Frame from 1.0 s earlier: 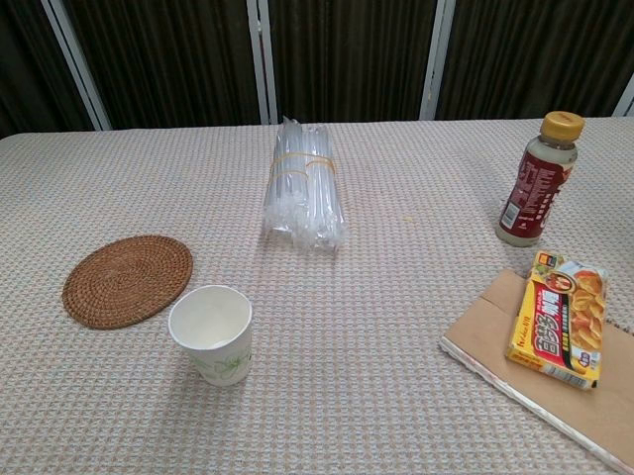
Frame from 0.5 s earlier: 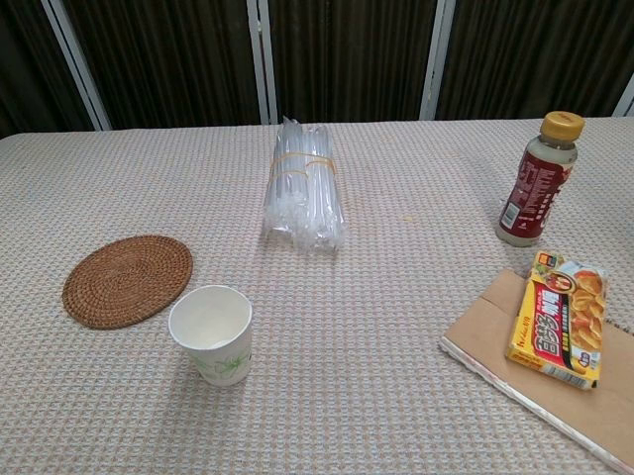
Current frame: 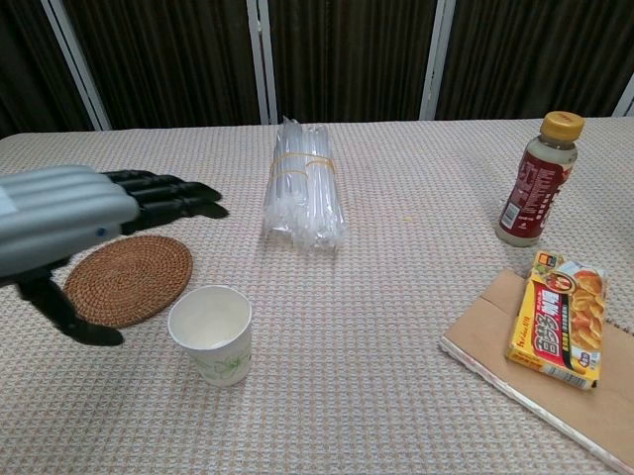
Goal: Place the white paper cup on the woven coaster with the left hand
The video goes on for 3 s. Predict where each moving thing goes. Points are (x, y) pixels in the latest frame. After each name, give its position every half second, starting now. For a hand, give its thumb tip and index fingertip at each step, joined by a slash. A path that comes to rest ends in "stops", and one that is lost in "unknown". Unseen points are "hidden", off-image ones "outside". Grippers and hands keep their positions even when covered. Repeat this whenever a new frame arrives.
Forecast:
white paper cup: (212, 334) (219, 332) (199, 291) (143, 237) (106, 238) (111, 244) (111, 244)
left robot hand: (120, 338)/(226, 213) (212, 367)/(294, 295) (190, 321)/(233, 272) (134, 259)/(168, 213) (92, 255)/(140, 193) (91, 257)/(163, 164) outside

